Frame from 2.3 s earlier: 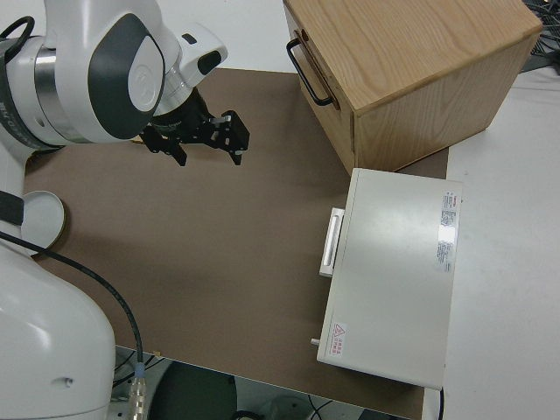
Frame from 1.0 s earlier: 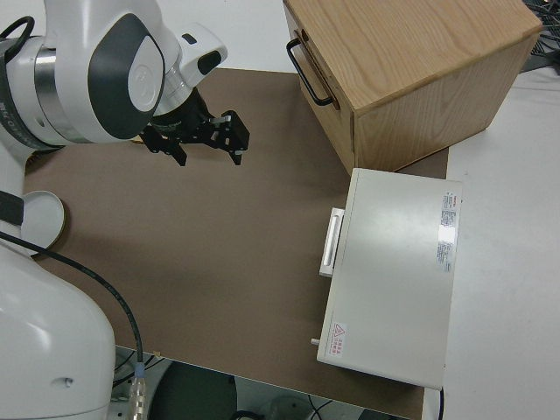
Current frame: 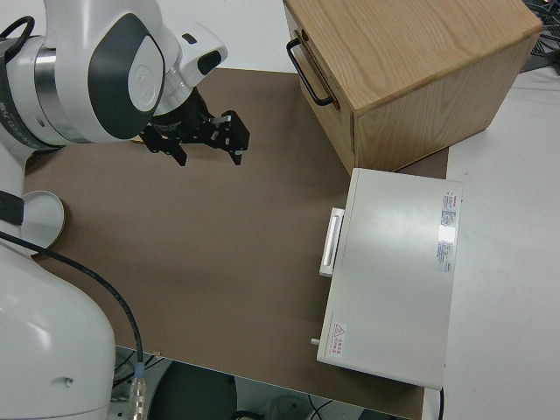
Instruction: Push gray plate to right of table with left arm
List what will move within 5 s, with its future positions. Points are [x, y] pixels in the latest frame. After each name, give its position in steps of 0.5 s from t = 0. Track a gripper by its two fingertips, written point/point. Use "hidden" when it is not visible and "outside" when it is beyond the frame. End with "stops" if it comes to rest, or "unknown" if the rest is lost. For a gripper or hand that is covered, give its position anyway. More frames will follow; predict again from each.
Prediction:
gray plate: [34, 224] [34, 224] [34, 224] [34, 224] [34, 224] [33, 224] [39, 224] [54, 226] [74, 231] [108, 243] [133, 250]
left gripper: outside outside [11, 218]/[3, 234] [11, 221]/[5, 232] [11, 225]/[7, 230] [11, 225]/[8, 229] [17, 225]/[14, 229] [32, 227]/[29, 231] [51, 230]/[49, 235] [83, 241]/[81, 246] [108, 248]/[105, 253]

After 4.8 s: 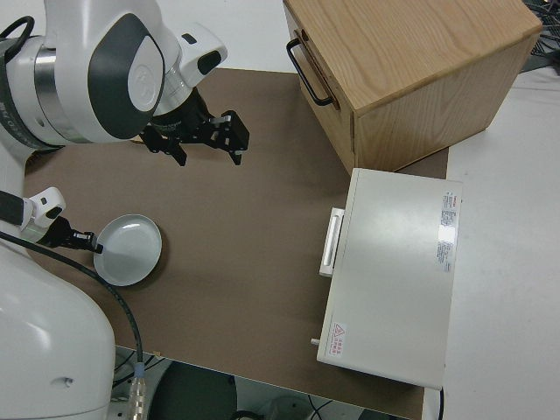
gray plate: [128, 250] [142, 250] [156, 249] [167, 248] [176, 246] [184, 245] stops
left gripper: [102, 248]/[100, 253] [116, 248]/[114, 253] [129, 248]/[127, 253] [140, 247]/[139, 252] [150, 246]/[148, 251] [159, 245]/[157, 251] [163, 243]/[152, 250] [165, 241]/[140, 249] outside outside outside

